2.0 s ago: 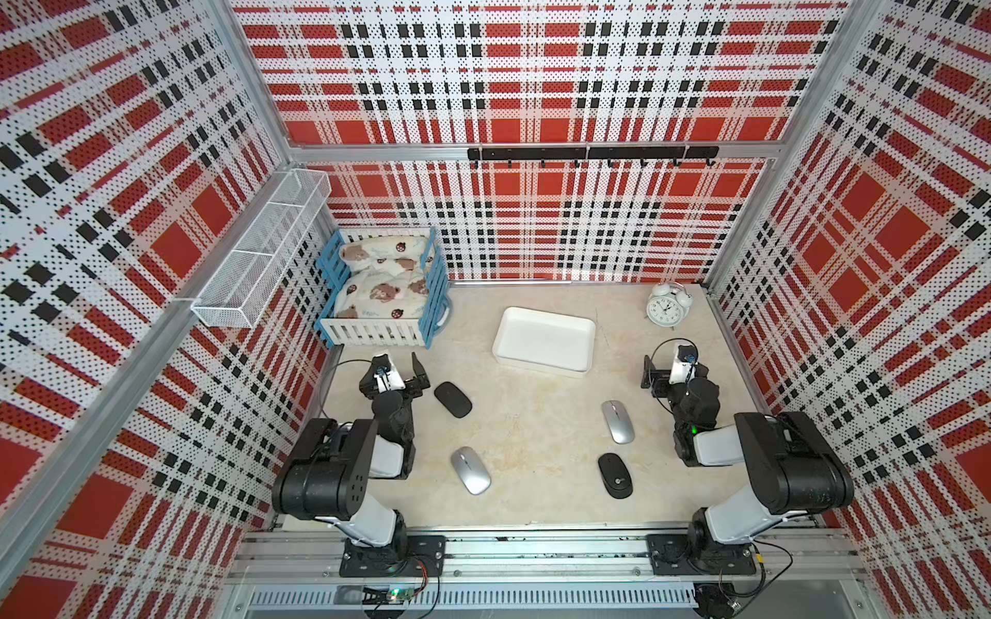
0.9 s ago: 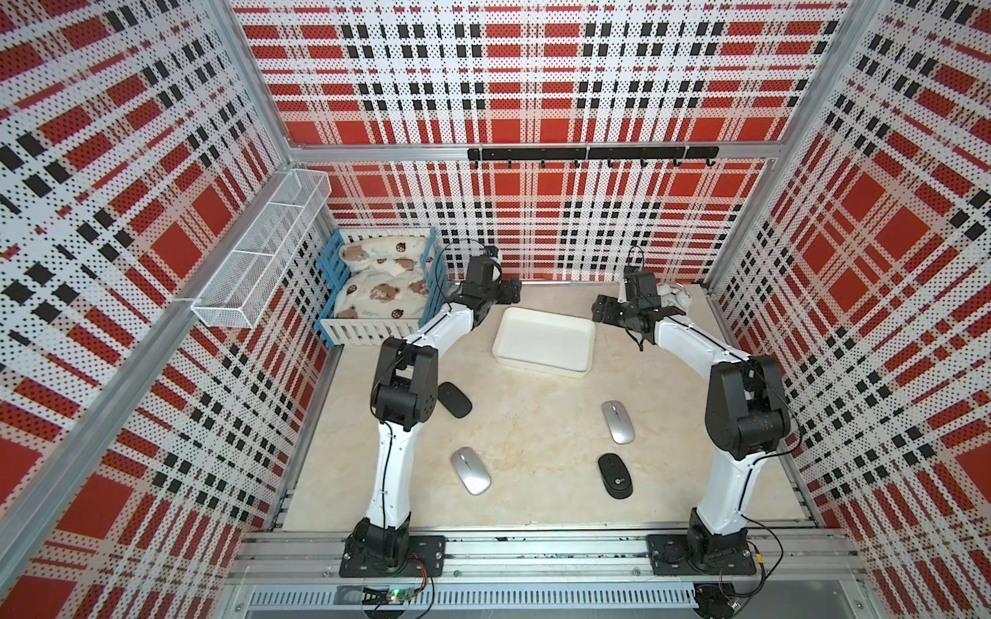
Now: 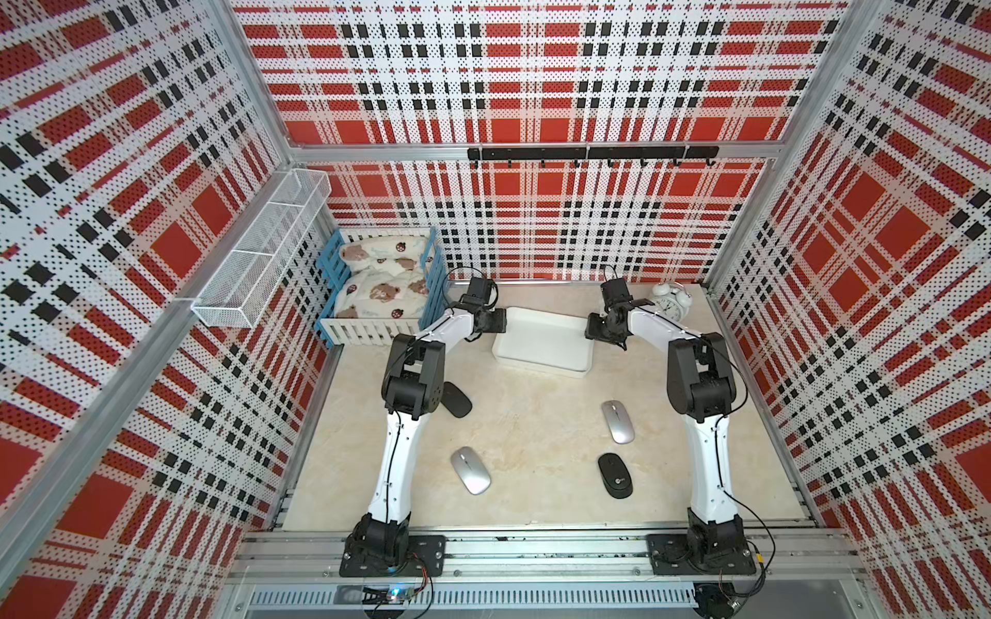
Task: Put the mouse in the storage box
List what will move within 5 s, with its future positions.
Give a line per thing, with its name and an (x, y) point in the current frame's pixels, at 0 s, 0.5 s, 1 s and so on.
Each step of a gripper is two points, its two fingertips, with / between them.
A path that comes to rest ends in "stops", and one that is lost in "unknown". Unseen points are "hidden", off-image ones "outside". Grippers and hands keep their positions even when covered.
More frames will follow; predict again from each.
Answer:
white storage tray: (545, 340) (542, 345) (539, 372) (536, 409) stops
robot's left gripper: (492, 323)/(508, 323) (501, 329)/(502, 329) (488, 350)/(490, 350) (484, 397)/(486, 397) (484, 399)/(489, 398) (484, 399)/(491, 398) (486, 397)/(494, 396) (465, 363)/(495, 358) (439, 393)/(472, 399) stops
robot's right gripper: (585, 333)/(599, 337) (586, 339)/(587, 339) (584, 349)/(585, 349) (580, 394)/(582, 393) (579, 395)/(583, 395) (575, 399)/(592, 396) (604, 374)/(629, 376) (613, 405)/(644, 404) (610, 425)/(639, 422) (612, 427)/(635, 425) (609, 397)/(633, 396)

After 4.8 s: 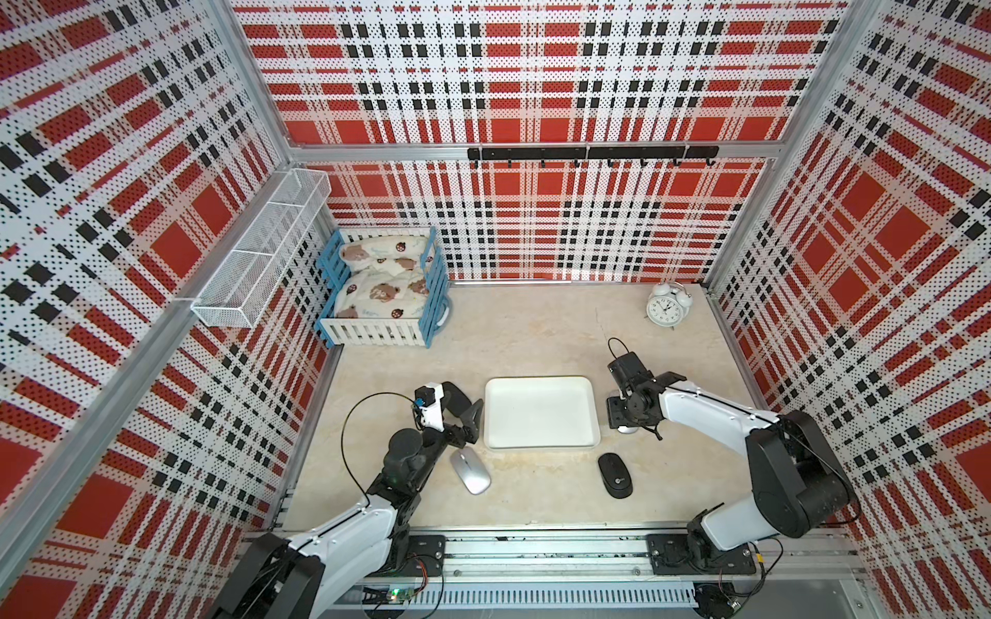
silver mouse: (622, 413) (588, 402) (577, 408) (577, 416) stops
rounded black mouse: (615, 475) (615, 475) (615, 475) (615, 475) (615, 475) (615, 475) (615, 475) (612, 466) (581, 414) (558, 412) (556, 416)
robot's right gripper: (612, 419)/(636, 417) (573, 391)/(596, 388) (564, 413)/(588, 412) (568, 420)/(592, 419) (564, 418)/(591, 417) (579, 406)/(613, 402) (600, 477)/(633, 475) (600, 474)/(621, 472) (581, 394)/(607, 392) (544, 419)/(566, 415) (546, 417)/(569, 415)

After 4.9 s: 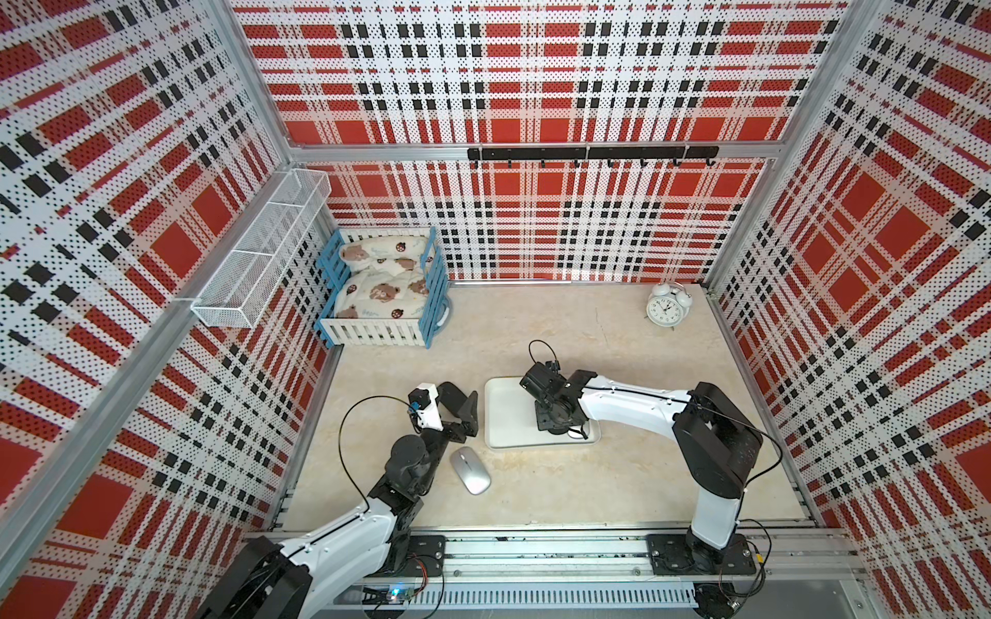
flat black mouse: (452, 399) (452, 399) (452, 399) (452, 399) (452, 399) (453, 399) (457, 400) (459, 402) (460, 400) (494, 396) (526, 401)
robot's left gripper: (441, 389)/(476, 394) (440, 389)/(475, 393) (439, 389)/(475, 393) (427, 380)/(458, 367) (436, 387)/(465, 365) (434, 406)/(460, 387) (435, 400)/(459, 386) (442, 398)/(462, 388) (439, 391)/(461, 382) (486, 373)/(510, 368) (515, 387)/(538, 384)
robot's right gripper: (545, 418)/(568, 415) (547, 418)/(571, 415) (546, 417)/(576, 414) (553, 358)/(584, 355) (536, 360)/(563, 355) (537, 363)/(564, 356) (540, 363)/(568, 357) (550, 360)/(579, 354) (558, 349)/(588, 343) (569, 339)/(599, 336) (597, 349)/(626, 350)

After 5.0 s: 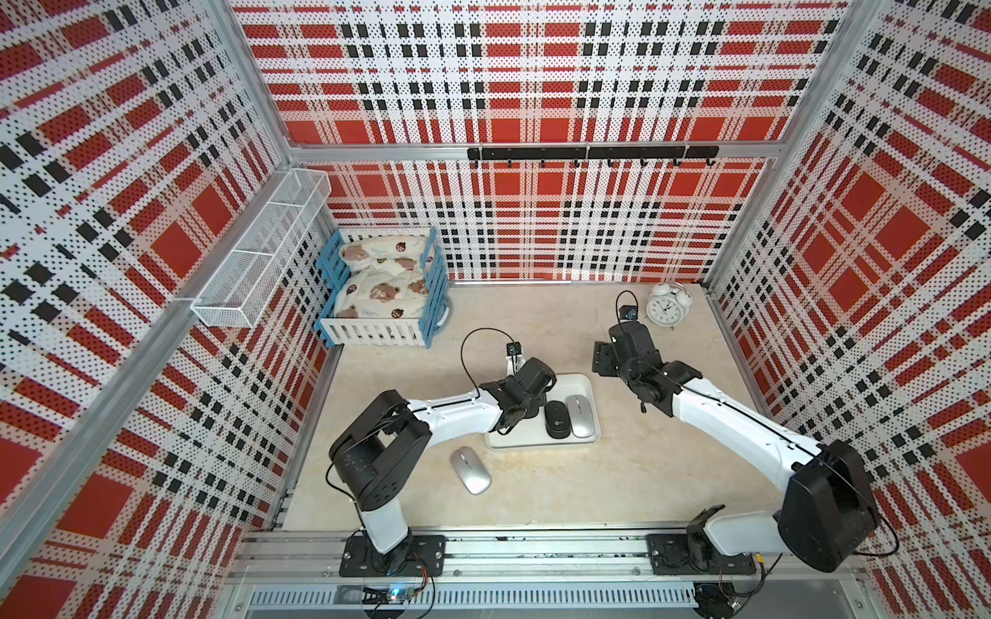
robot's left gripper: (515, 387)/(538, 384) (519, 390)/(542, 387) (523, 400)/(546, 397) (523, 407)/(545, 405) (520, 409)/(549, 405) (487, 381)/(519, 370) (452, 447)/(484, 426) (457, 462)/(485, 443) (459, 477)/(490, 457) (456, 479)/(487, 457) (462, 463)/(485, 451)
robot's right gripper: (597, 349)/(626, 350) (595, 349)/(624, 350) (594, 347)/(623, 349) (594, 348)/(623, 349) (594, 348)/(622, 349) (575, 355)/(602, 350) stops

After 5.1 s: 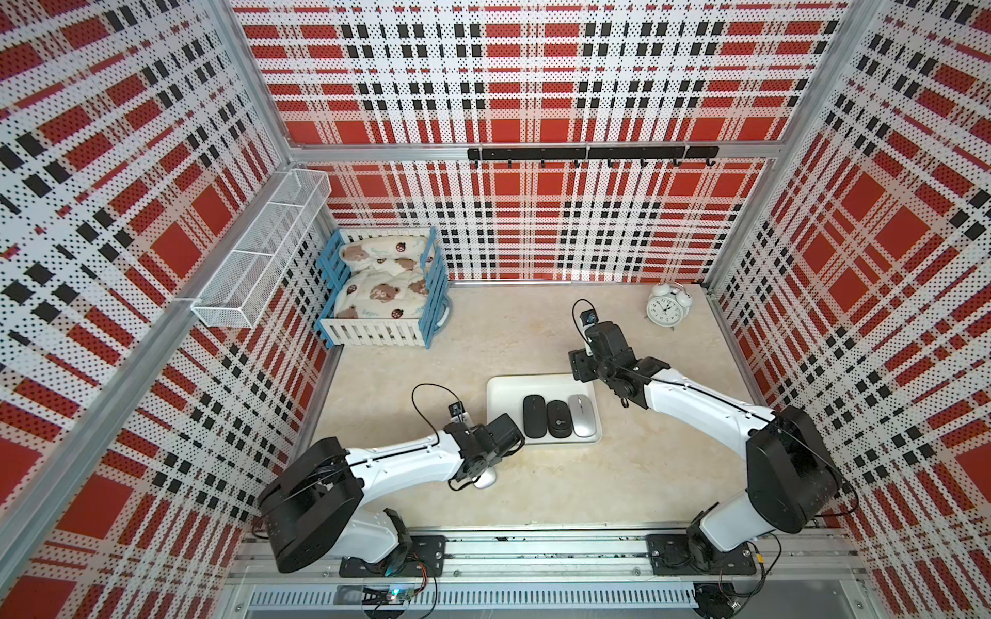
silver mouse: (480, 466) (480, 410) (500, 407) (513, 409) (513, 416) stops
robot's left gripper: (462, 459)/(486, 448) (461, 392)/(486, 382) (495, 374)/(519, 372) (498, 401)/(522, 402) (500, 404)/(523, 405) (500, 399)/(531, 400) (453, 344)/(495, 333) (376, 377)/(419, 358) (352, 399)/(393, 377) (371, 381)/(414, 370) (376, 356)/(416, 348)
robot's right gripper: (572, 357)/(599, 349) (573, 356)/(600, 349) (584, 355)/(611, 353) (590, 351)/(617, 351) (588, 353)/(615, 353) (588, 353)/(614, 353) (593, 352)/(622, 351) (637, 358)/(674, 359) (653, 359)/(691, 364) (655, 365)/(693, 367) (651, 356)/(683, 355)

